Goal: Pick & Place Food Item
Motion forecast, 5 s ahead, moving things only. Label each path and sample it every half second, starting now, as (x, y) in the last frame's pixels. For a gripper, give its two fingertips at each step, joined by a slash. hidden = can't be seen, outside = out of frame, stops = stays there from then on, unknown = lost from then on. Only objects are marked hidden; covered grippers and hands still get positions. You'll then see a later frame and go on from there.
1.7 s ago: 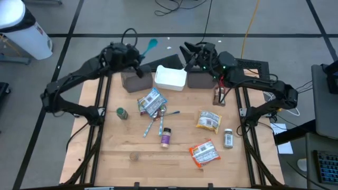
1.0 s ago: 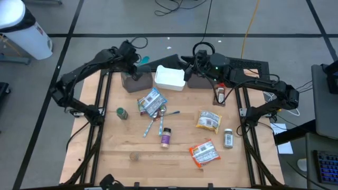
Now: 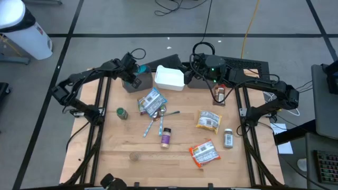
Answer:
teal plastic spoon: (135, 73) (137, 77) (138, 79) stops
robot's left gripper: (134, 79)/(134, 79) (135, 80)/(136, 80) (136, 83)/(137, 84) (136, 83)/(136, 84) (135, 83)/(136, 84) (133, 80)/(136, 84) (139, 66)/(142, 69) (147, 87)/(148, 91) (157, 101)/(156, 104) (163, 102)/(162, 105) (175, 124)/(175, 128)
robot's right gripper: (178, 67)/(182, 64) (178, 67)/(182, 64) (178, 67)/(182, 64) (179, 65)/(182, 62) (179, 65)/(183, 63) (179, 68)/(182, 66) (179, 66)/(182, 63) (178, 71)/(181, 70) (181, 82)/(182, 82) (180, 106)/(179, 104) (182, 147)/(181, 143)

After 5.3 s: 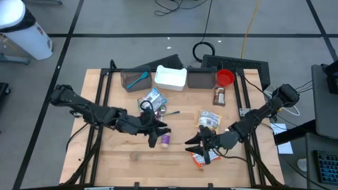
robot's left gripper: (168, 125)/(170, 131) (164, 111)/(168, 115) (156, 98)/(160, 102) (152, 85)/(155, 88) (151, 87)/(153, 90) (153, 89)/(156, 92) (153, 88)/(156, 91) (154, 89)/(155, 90) (156, 92)/(156, 92) (157, 93)/(157, 93) (157, 90)/(159, 93)
robot's right gripper: (185, 150)/(185, 144) (177, 133)/(177, 129) (174, 111)/(174, 108) (174, 101)/(176, 97) stops

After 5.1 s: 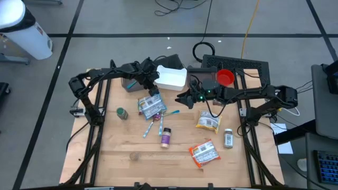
blue snack packet: (152, 106) (152, 106) (155, 102) (166, 84) (169, 85) (170, 84) (171, 86) (170, 88) (170, 88) (172, 88) (175, 87)
robot's left gripper: (157, 90)/(159, 93) (158, 93)/(159, 95) (161, 90)/(161, 90) (164, 80)/(164, 80) (170, 81)/(170, 81) (172, 77)/(172, 77) (172, 77)/(172, 77) (172, 78)/(172, 78) (172, 79)/(172, 79) (171, 73)/(172, 76) (167, 63)/(170, 68)
robot's right gripper: (175, 100)/(177, 96) (176, 101)/(178, 99) (177, 101)/(178, 99) (176, 96)/(177, 93) (177, 88)/(179, 80) (179, 85)/(182, 76) (177, 87)/(179, 81) (178, 85)/(178, 84) (178, 84)/(178, 84) (178, 84)/(178, 84) (181, 85)/(181, 85)

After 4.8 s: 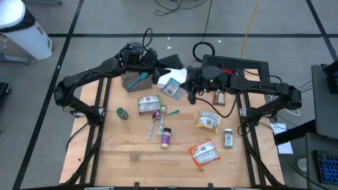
blue snack packet: (174, 89) (178, 83) (185, 73) (193, 61) (206, 63) (209, 65) (212, 70) (213, 71) (215, 72) stops
robot's left gripper: (169, 66)/(171, 71) (166, 62)/(168, 66) (161, 62)/(164, 67) (156, 60)/(160, 65) (148, 47)/(152, 51) (145, 41)/(150, 44) stops
robot's right gripper: (179, 86)/(179, 86) (183, 79)/(183, 79) (190, 67)/(190, 67) (197, 58)/(197, 58) (208, 59)/(208, 59) (214, 60)/(214, 60) (213, 66)/(213, 66) (215, 68)/(215, 68) (217, 68)/(217, 68) (218, 69)/(218, 69) (218, 71)/(218, 71)

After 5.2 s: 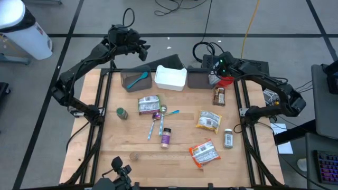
robot's left gripper: (146, 42)/(150, 46) (146, 42)/(150, 46) (146, 42)/(150, 46) (146, 42)/(150, 46) (146, 42)/(150, 46) (146, 42)/(150, 46) (146, 42)/(150, 46) (146, 42)/(150, 46) (150, 53)/(153, 56) (158, 89)/(160, 93) (147, 108)/(148, 114)
robot's right gripper: (217, 71)/(217, 71) (216, 72)/(216, 72) (217, 72)/(217, 72) (217, 72)/(217, 72) (217, 72)/(217, 72) (217, 72)/(218, 72) (217, 71)/(219, 71) (214, 63)/(216, 64) (194, 56)/(195, 55) (189, 80)/(189, 79) (197, 78)/(196, 77)

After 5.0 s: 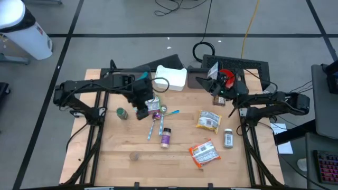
robot's left gripper: (147, 108)/(148, 114) (145, 114)/(145, 120) (145, 122)/(145, 127) (131, 114)/(134, 118) (120, 105)/(125, 108) (128, 122)/(132, 124) (134, 140)/(137, 143) (133, 156)/(136, 159) (124, 154)/(128, 158) (124, 153)/(127, 158) (124, 155)/(129, 167)
robot's right gripper: (197, 78)/(196, 77) (187, 88)/(186, 86) (181, 100)/(181, 98) (177, 100)/(178, 97) (176, 100)/(177, 98) (177, 109)/(177, 106) (177, 110)/(177, 108) (179, 115)/(179, 112) (178, 110)/(179, 108) (180, 118)/(181, 116) (181, 122)/(181, 120)

